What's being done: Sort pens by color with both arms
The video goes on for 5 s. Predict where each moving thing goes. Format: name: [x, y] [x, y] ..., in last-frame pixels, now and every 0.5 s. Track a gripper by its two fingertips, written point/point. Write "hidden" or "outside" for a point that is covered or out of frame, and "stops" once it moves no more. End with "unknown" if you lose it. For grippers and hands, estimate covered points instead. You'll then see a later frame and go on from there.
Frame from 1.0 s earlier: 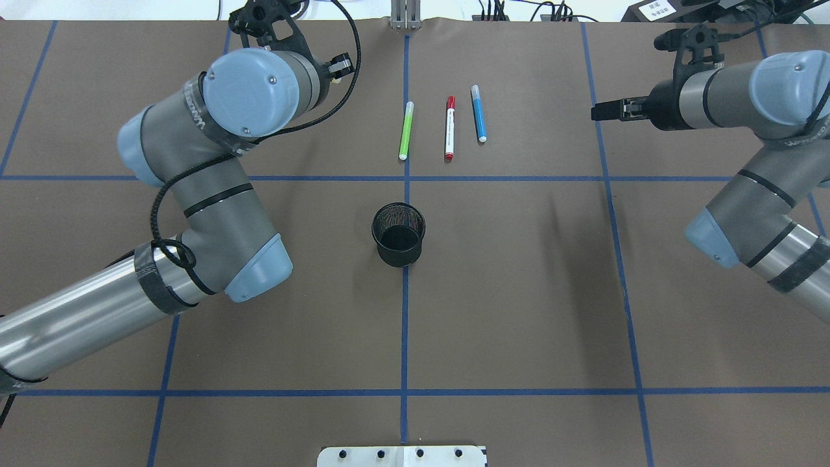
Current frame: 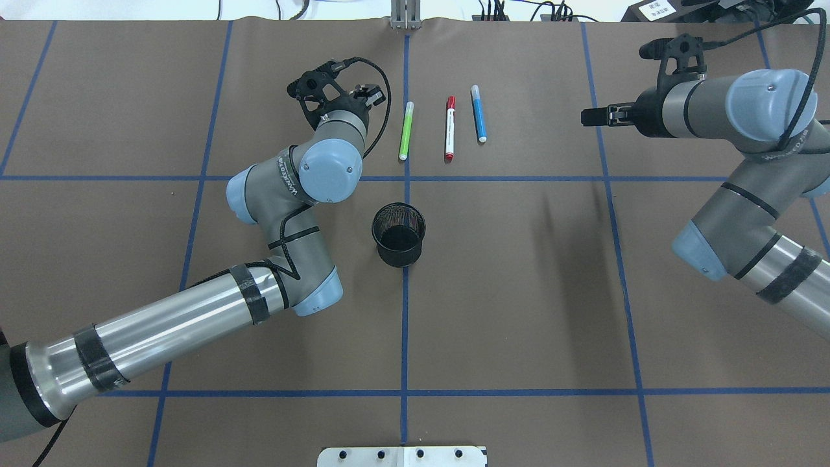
robot's left gripper: [350, 97]/[361, 91] [340, 104]/[382, 93] [234, 93]/[288, 98] [60, 76]/[119, 90] outside outside outside outside outside stops
robot's right gripper: [583, 118]/[626, 115] [584, 114]/[627, 112] [629, 82]/[675, 82] [728, 72]/[777, 67] [822, 105]/outside outside [829, 127]/outside [829, 138]/outside outside stops

